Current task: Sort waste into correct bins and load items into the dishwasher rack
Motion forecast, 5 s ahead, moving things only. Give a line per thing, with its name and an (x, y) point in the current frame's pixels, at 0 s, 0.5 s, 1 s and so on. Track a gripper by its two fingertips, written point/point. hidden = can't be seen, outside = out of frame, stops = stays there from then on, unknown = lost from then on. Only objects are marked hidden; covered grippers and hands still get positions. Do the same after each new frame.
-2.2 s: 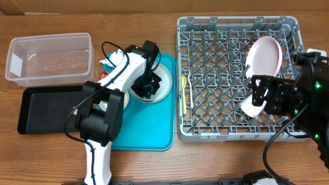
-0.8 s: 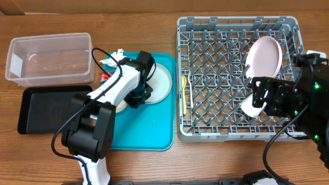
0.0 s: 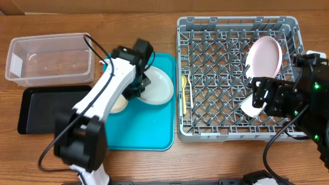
white plate: (153, 85) (144, 67) (137, 73) (142, 79) (145, 78) (155, 77) (189, 64) (246, 49) (257, 55) (250, 67) (250, 67)
robot's left gripper: (133, 91)/(133, 91) (120, 80)/(120, 80) (102, 90)/(102, 90) (110, 93)/(110, 93) (109, 90)/(109, 90) (116, 90)/(117, 90) (104, 92)/(121, 90) (68, 90)/(107, 87) (69, 88)/(108, 85) (71, 88)/(110, 85) (81, 86)/(119, 83)
robot's right gripper: (254, 81)/(287, 86) (243, 79)/(274, 81) (197, 78)/(213, 67) (175, 83)/(180, 69) (172, 77)/(176, 67) (169, 74)/(171, 70) (197, 60)/(200, 59) (274, 53)/(278, 53) (268, 57)/(271, 57) (250, 64)/(271, 64) (262, 37)/(299, 42)

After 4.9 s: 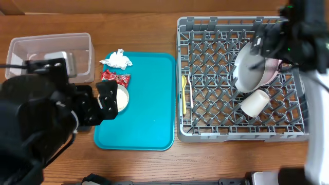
small white bowl: (114, 99) (114, 99) (114, 99) (114, 99) (111, 100) (108, 101) (64, 102) (57, 98) (50, 100) (44, 104) (42, 101)
white rice: (115, 100) (115, 100) (115, 100) (115, 100) (112, 101) (108, 102) (63, 104) (56, 104) (52, 112) (50, 121) (50, 120)
robot's left gripper: (77, 87)/(116, 83) (90, 86)/(120, 83) (125, 88)/(138, 88) (121, 97)/(134, 96) (128, 99)/(128, 99) (122, 96)/(122, 96) (68, 91)/(68, 91) (61, 89)/(61, 89) (50, 95)/(50, 95) (43, 103)/(43, 103) (42, 102)/(42, 102)
robot's right gripper: (256, 43)/(290, 48) (249, 60)/(282, 59) (242, 67)/(271, 70) (246, 67)/(275, 71) (246, 67)/(275, 71) (246, 67)/(275, 71) (246, 68)/(275, 71) (246, 71)/(275, 75) stops

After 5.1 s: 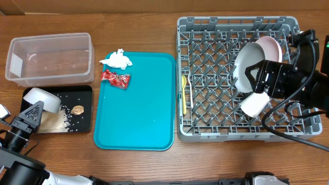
small white bowl: (42, 101) (66, 81) (101, 55) (145, 38) (186, 26) (206, 43) (207, 52) (201, 57) (192, 63) stops
robot's left gripper: (42, 102)/(42, 102) (52, 85)/(52, 85) (116, 71)/(116, 71) (150, 23)/(150, 23) (193, 32)/(193, 32) (210, 46)/(210, 46) (208, 53)/(208, 53) (202, 56)/(202, 56) (178, 60)/(184, 56) (144, 67)/(162, 59) (87, 64)/(115, 61)
robot's right gripper: (246, 73)/(275, 76) (246, 73)/(275, 77) (250, 73)/(280, 76) (260, 81)/(291, 83) (259, 80)/(290, 82) (258, 83)/(289, 85) (258, 83)/(289, 86) (258, 83)/(289, 86) (258, 83)/(289, 86) (258, 83)/(289, 86) (257, 80)/(291, 84)

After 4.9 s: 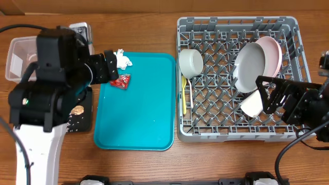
red foil wrapper: (116, 79) (116, 79) hidden hidden (69, 62) (69, 55) (69, 53) stops
crumpled white napkin: (117, 60) (117, 60) (117, 60) (117, 60) (117, 60) (117, 60) (118, 61) (103, 65) (84, 68) (77, 70) (79, 69)
robot's left gripper: (87, 62)/(115, 59) (107, 75)/(128, 71) (120, 87)/(122, 86) (105, 68)/(105, 68) (64, 58)/(79, 50) (105, 50)/(127, 48) (112, 63)/(121, 62) (118, 64)/(118, 64) (61, 57)/(71, 53) (46, 49)/(81, 42) (45, 85)/(90, 88)
robot's right gripper: (257, 80)/(291, 84) (256, 83)/(290, 88) (257, 86)/(291, 90) (258, 85)/(292, 90) (258, 83)/(293, 88) (258, 83)/(293, 88) (258, 87)/(292, 92) (260, 84)/(295, 89) (260, 81)/(295, 86) (261, 79)/(297, 83) (261, 80)/(297, 84)

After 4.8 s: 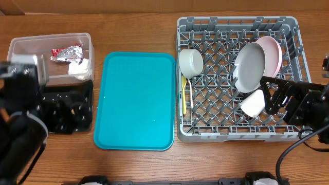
robot's left gripper: (48, 80)/(91, 82) (45, 90)/(90, 93) (46, 90)/(90, 93) (46, 90)/(91, 93) (46, 90)/(91, 93) (46, 90)/(91, 93) (46, 90)/(91, 93) (46, 90)/(91, 93) (46, 90)/(91, 93) (52, 81)/(93, 82) (78, 109)/(110, 111)
robot's right gripper: (261, 80)/(297, 84) (261, 83)/(296, 88) (260, 84)/(297, 85) (252, 75)/(290, 66) (219, 113)/(246, 102) (217, 116)/(243, 105) (217, 113)/(242, 102) stops

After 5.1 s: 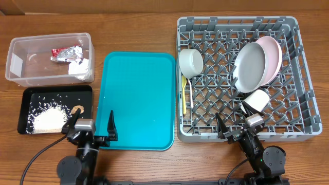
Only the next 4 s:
robot's left gripper: (80, 109)/(111, 111) (71, 106)/(102, 103) (76, 111)/(105, 107) stops

